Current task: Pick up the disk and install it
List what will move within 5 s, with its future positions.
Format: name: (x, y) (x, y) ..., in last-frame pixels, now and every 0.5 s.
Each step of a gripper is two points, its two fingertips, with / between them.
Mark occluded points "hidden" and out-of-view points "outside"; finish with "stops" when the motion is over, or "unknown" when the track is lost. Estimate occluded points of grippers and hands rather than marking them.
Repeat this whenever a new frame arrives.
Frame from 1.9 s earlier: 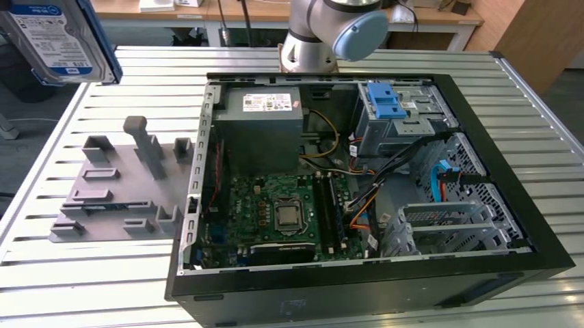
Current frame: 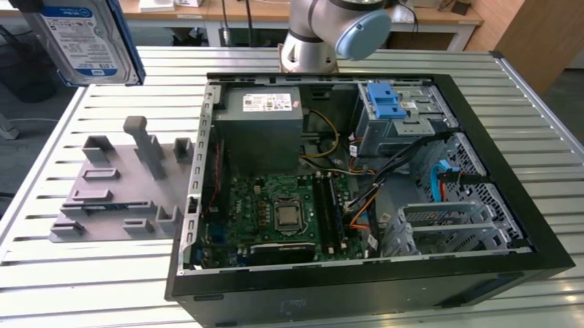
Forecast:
hard disk in blue caddy: (79, 34) (80, 37) (80, 40) (88, 42) (95, 43) (99, 46) (101, 48) (106, 51) (115, 51) (126, 52) (145, 52)
gripper: (45, 5)/(36, 16) (43, 8)/(34, 19) (44, 11)/(35, 22) (53, 12)/(44, 24) (61, 13)/(52, 25) (65, 15)/(57, 27) (65, 18)/(57, 30) (70, 20)/(62, 33) (81, 21)/(73, 34) (95, 22)/(87, 34) (111, 22)/(104, 34)

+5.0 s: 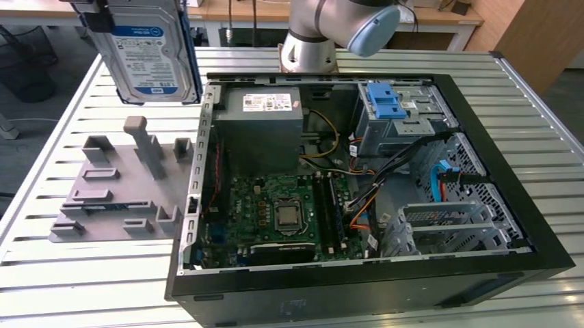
hard disk in blue caddy: (145, 52) (157, 52) (171, 52) (186, 52) (200, 52) (215, 52) (229, 52) (246, 52) (258, 52) (267, 52) (267, 52)
gripper: (111, 22)/(104, 34) (125, 22)/(120, 34) (142, 22)/(137, 34) (157, 22)/(153, 34) (172, 22)/(169, 34) (188, 22)/(185, 34) (202, 22)/(200, 34) (217, 22)/(215, 35) (231, 22)/(230, 35) (239, 22)/(238, 35) (239, 22)/(238, 35)

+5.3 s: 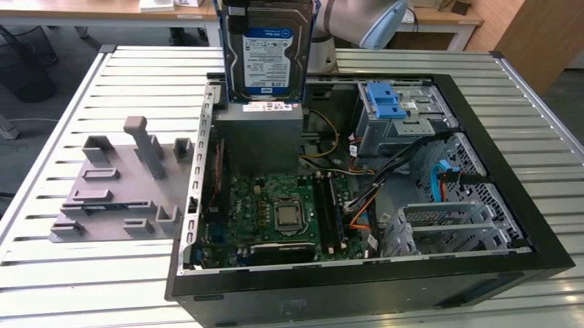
hard disk in blue caddy: (267, 52) (268, 52) (268, 53) (269, 59) (273, 63) (281, 65) (289, 66) (297, 67) (304, 69) (306, 72) (307, 75)
gripper: (239, 22)/(238, 35) (239, 23)/(239, 35) (240, 24)/(239, 36) (240, 31)/(240, 44) (241, 37)/(241, 50) (246, 39)/(245, 52) (256, 39)/(256, 53) (268, 39)/(269, 53) (275, 40)/(276, 53) (276, 43)/(277, 56) (276, 47)/(277, 61)

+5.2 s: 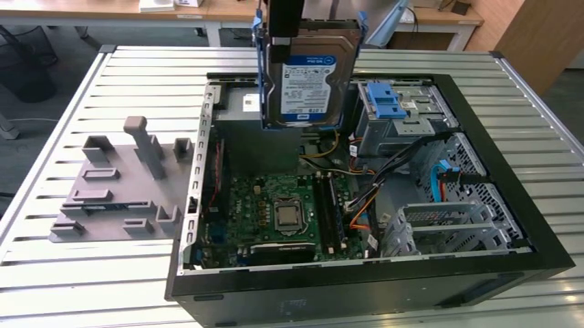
hard disk in blue caddy: (308, 77) (317, 78) (323, 80) (328, 82) (334, 85) (336, 85) (337, 86) (337, 86) (337, 86) (338, 88) (340, 95)
gripper: (277, 48)/(279, 62) (287, 49)/(289, 63) (296, 50)/(298, 64) (298, 54)/(300, 69) (304, 56)/(307, 70) (307, 56)/(309, 70) (307, 56)/(309, 70) (307, 56)/(310, 70) (307, 56)/(310, 70) (307, 58)/(310, 73) (309, 64)/(311, 80)

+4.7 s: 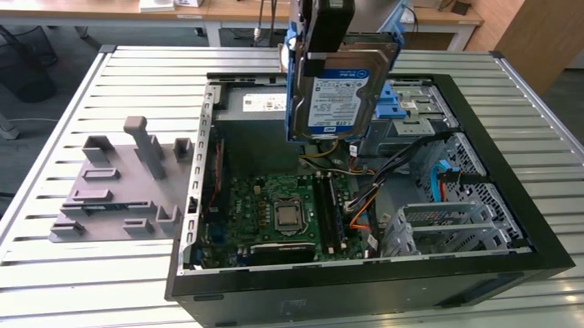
hard disk in blue caddy: (339, 90) (341, 98) (343, 106) (345, 113) (347, 118) (352, 120) (360, 120) (371, 120) (376, 126) (379, 133) (382, 140)
gripper: (308, 60)/(311, 75) (309, 67)/(312, 83) (310, 74)/(313, 91) (312, 82)/(315, 99) (313, 87)/(316, 106) (315, 89)/(319, 108) (324, 89)/(328, 108) (337, 89)/(342, 107) (343, 90)/(347, 109) (345, 98)/(350, 117) (347, 108)/(353, 129)

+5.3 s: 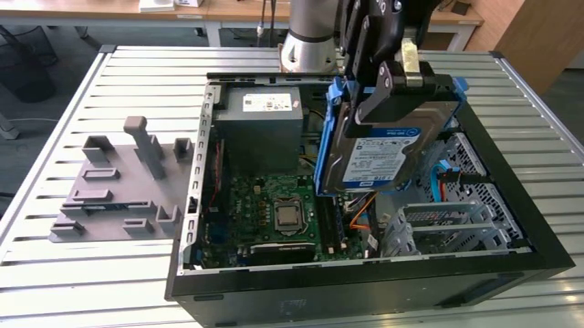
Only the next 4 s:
hard disk in blue caddy: (384, 144) (391, 147) (399, 151) (406, 154) (413, 159) (418, 165) (426, 167) (439, 169) (455, 169)
gripper: (348, 113)/(354, 133) (350, 120)/(356, 142) (353, 124)/(359, 146) (368, 124)/(374, 146) (378, 126)/(385, 148) (381, 134)/(389, 157) (389, 137)/(397, 160) (403, 138)/(412, 161) (419, 138)/(428, 161)

